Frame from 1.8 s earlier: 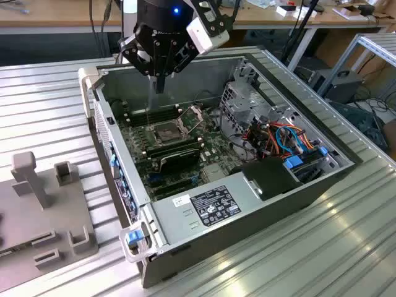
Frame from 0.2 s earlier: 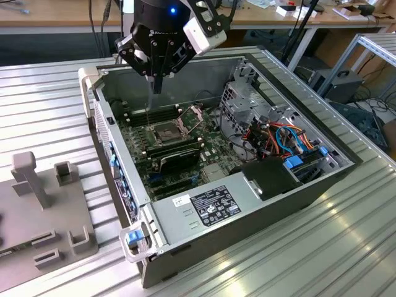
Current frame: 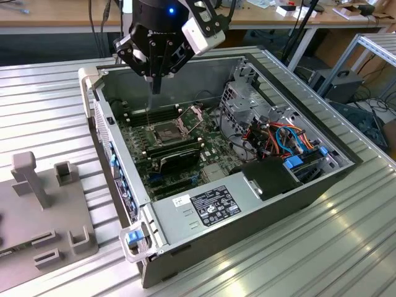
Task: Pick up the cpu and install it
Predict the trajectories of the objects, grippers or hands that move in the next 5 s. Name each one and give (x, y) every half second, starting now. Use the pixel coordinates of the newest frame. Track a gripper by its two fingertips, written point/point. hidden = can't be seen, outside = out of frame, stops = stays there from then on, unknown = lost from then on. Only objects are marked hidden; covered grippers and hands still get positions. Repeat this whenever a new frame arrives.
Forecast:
gripper: (154, 91)/(154, 91) (150, 92)/(149, 92) (141, 93)/(141, 93) (132, 95)/(132, 95) (125, 96)/(125, 96) (116, 98)/(115, 98) (106, 100)/(105, 100) (96, 101)/(96, 101) (87, 103)/(87, 103) (76, 105)/(75, 105) (66, 107)/(65, 107)

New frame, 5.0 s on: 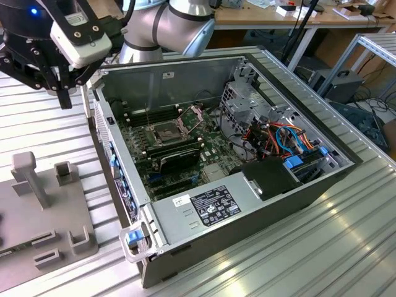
gripper: (66, 107)/(65, 107) (57, 108)/(56, 108) (46, 110)/(46, 110) (32, 113)/(32, 113) (12, 116)/(12, 116) outside outside outside outside outside outside

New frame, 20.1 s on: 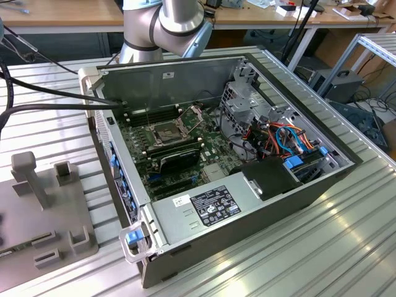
gripper: outside outside outside outside outside outside outside outside stops

